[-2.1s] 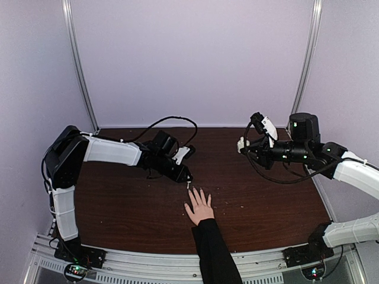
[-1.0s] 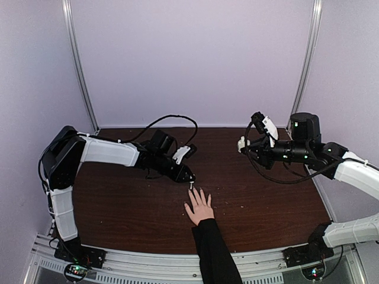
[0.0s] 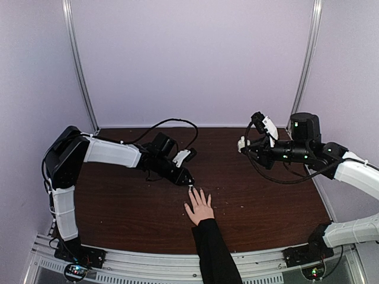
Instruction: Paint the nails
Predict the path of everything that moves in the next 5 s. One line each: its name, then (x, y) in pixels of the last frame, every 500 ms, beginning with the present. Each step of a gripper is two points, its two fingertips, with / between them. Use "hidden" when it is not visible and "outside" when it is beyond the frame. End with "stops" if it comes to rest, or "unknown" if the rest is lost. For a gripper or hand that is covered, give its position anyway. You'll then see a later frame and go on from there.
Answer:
white nail polish brush cap: (191, 185) (190, 184) (189, 183) (188, 179) (185, 162) (177, 136) (181, 129) (189, 129) (197, 129) (203, 131) (206, 135)
pale nail polish bottle: (244, 146) (244, 146) (244, 145) (245, 145) (247, 143) (247, 135) (235, 139) (220, 149) (214, 154) stops
robot's left gripper: (191, 181)/(193, 182) (190, 180)/(192, 181) (189, 179)/(191, 180) (188, 177)/(190, 178) (185, 161)/(187, 162) (176, 130)/(178, 131) (180, 126)/(181, 128) (191, 124)/(192, 126) (198, 125)/(200, 128) (204, 129)/(206, 132) (206, 129)/(207, 132)
robot's right gripper: (242, 150)/(245, 147) (242, 150)/(245, 147) (242, 150)/(245, 146) (243, 149)/(245, 146) (245, 149)/(248, 145) (245, 140)/(247, 136) (230, 140)/(232, 136) (212, 159)/(213, 154) (212, 160)/(214, 155) stops

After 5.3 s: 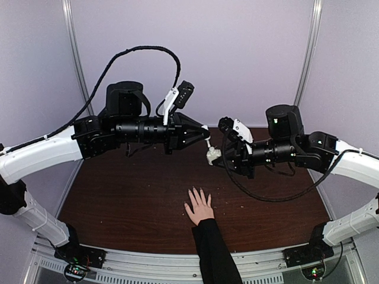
white nail polish brush cap: (206, 135) (207, 136) (208, 136) (208, 138) (209, 140) (211, 142) (213, 142) (214, 146) (215, 153) (214, 143) (219, 126)
pale nail polish bottle: (214, 157) (213, 157) (213, 157) (214, 156) (214, 155) (214, 155) (216, 153) (217, 158) (217, 165) (216, 155) (222, 138)
robot's left gripper: (207, 130)/(208, 133) (208, 131)/(209, 134) (208, 132)/(210, 134) (209, 133)/(210, 136) (210, 135)/(211, 138) (212, 139)/(213, 142) (213, 140)/(215, 142) (217, 145)/(217, 148) (218, 153)/(217, 157) (213, 146)/(210, 162) (195, 124)/(203, 135)
robot's right gripper: (213, 163)/(214, 158) (212, 164)/(214, 158) (212, 163)/(214, 158) (213, 163)/(214, 157) (214, 162)/(215, 156) (214, 162)/(215, 156) (214, 159)/(215, 154) (216, 165)/(216, 158) (216, 173)/(216, 166) (214, 161)/(214, 155) (221, 141)/(224, 136)

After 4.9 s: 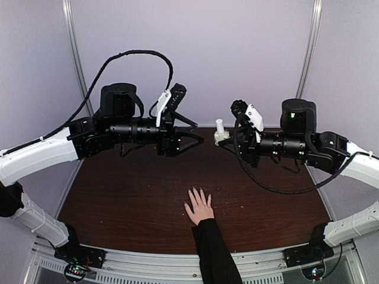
white nail polish brush cap: (220, 126) (219, 125) (218, 124) (218, 124) (218, 125) (219, 127) (218, 131) (218, 133) (217, 128) (219, 119) (218, 118)
pale nail polish bottle: (222, 138) (221, 137) (220, 136) (220, 135) (221, 136) (221, 139) (220, 145) (219, 147) (218, 142) (220, 132) (219, 130)
robot's left gripper: (196, 126)/(203, 139) (202, 121)/(211, 128) (211, 118)/(217, 122) (217, 122)/(220, 123) (220, 124)/(221, 126) (221, 127)/(222, 129) (222, 133)/(221, 136) (221, 135)/(220, 138) (218, 129)/(218, 137) (206, 122)/(211, 131) (209, 112)/(215, 117)
robot's right gripper: (219, 143)/(222, 138) (220, 142)/(223, 137) (218, 141)/(221, 137) (218, 140)/(221, 136) (218, 142)/(221, 138) (218, 146)/(220, 141) (217, 153)/(217, 148) (217, 155)/(217, 150) (216, 149)/(216, 144) (219, 135)/(221, 131) (216, 135)/(219, 131)

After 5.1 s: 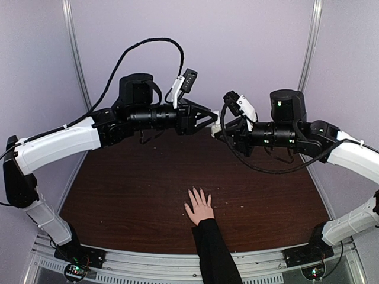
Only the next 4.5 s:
white nail polish brush cap: (217, 118) (216, 119) (216, 119) (216, 122) (215, 128) (215, 133) (212, 130) (214, 120) (217, 108) (217, 108)
pale nail polish bottle: (218, 130) (217, 131) (217, 131) (217, 135) (217, 142) (215, 149) (213, 146) (215, 135) (219, 121) (219, 119)
robot's left gripper: (210, 112)/(216, 117) (215, 112)/(219, 115) (218, 115)/(219, 117) (218, 120)/(219, 122) (221, 126)/(221, 128) (221, 133)/(219, 136) (218, 132)/(214, 137) (214, 123)/(211, 134) (198, 108)/(205, 114) (206, 107)/(214, 110)
robot's right gripper: (216, 136)/(219, 131) (215, 137)/(218, 133) (215, 136)/(218, 132) (215, 141)/(217, 136) (216, 148)/(217, 143) (215, 155)/(214, 150) (213, 155)/(211, 149) (212, 143)/(212, 137) (219, 123)/(223, 118) (217, 125)/(221, 122)

